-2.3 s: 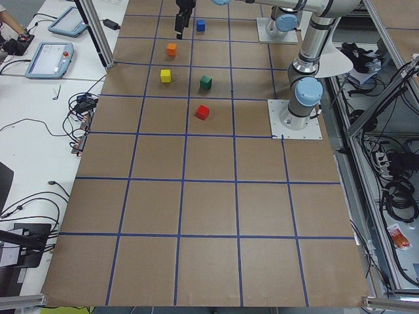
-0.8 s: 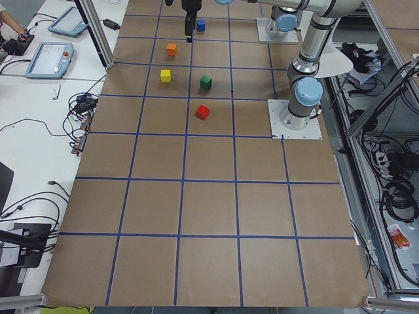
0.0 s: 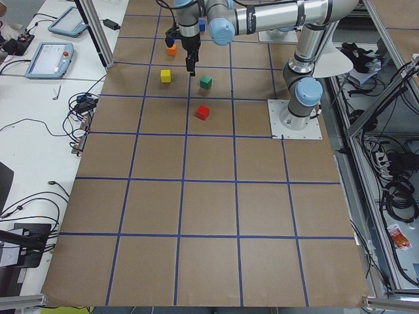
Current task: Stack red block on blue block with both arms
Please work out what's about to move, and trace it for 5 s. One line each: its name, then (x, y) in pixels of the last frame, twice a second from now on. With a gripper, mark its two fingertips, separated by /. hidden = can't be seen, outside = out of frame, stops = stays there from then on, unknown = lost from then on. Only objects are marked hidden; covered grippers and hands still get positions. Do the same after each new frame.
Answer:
red block: (202, 113) (202, 113) (202, 113) (199, 105) (193, 91) (188, 77) (189, 66) stops
robot's left gripper: (194, 82)/(197, 69) (199, 108)/(204, 95) (202, 116)/(208, 103) (201, 117)/(204, 110) (192, 104)/(195, 97) (187, 80)/(188, 73) (190, 69)/(191, 63) (189, 69)/(190, 63) (189, 68)/(190, 60) (184, 66)/(186, 54) (182, 66)/(188, 55)

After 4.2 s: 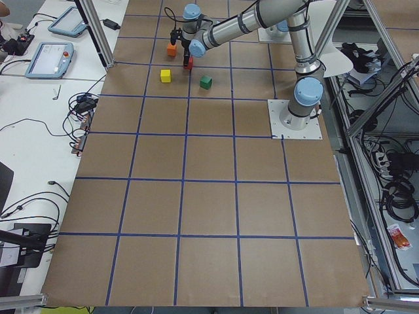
red block: (188, 63) (188, 63) (188, 63) (188, 63) (188, 63) (188, 63) (188, 63) (188, 63) (187, 64) (187, 61) (186, 47)
robot's left gripper: (187, 67)/(188, 56) (183, 67)/(187, 56) (185, 62)/(191, 50) (192, 41)/(197, 29) (197, 43)/(200, 31) stops
robot's right gripper: outside outside outside (189, 19)/(192, 12) (188, 41)/(190, 33) (190, 54)/(192, 46) (191, 62)/(192, 53) (192, 66)/(193, 58) (192, 68)/(193, 60) (192, 67)/(192, 62) (190, 53)/(191, 48)

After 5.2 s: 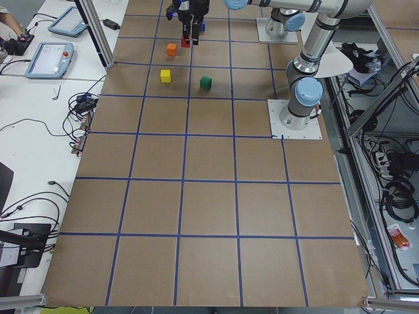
red block: (185, 41) (192, 32) (199, 22) (206, 13) hidden hidden hidden hidden hidden (200, 19) (200, 19)
robot's right gripper: (190, 42)/(192, 37) (201, 21)/(202, 15) (211, 16)/(212, 11) (211, 15)/(210, 11) (209, 18)/(208, 14) (207, 20)/(207, 16) stops

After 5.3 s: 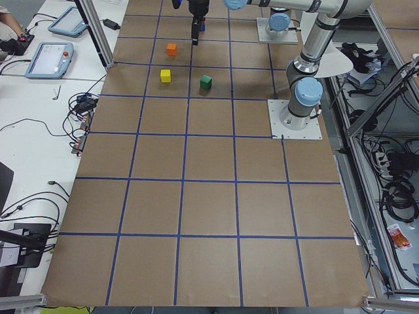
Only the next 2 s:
robot's right gripper: (206, 23)/(205, 16) (206, 7)/(205, 0) outside outside outside

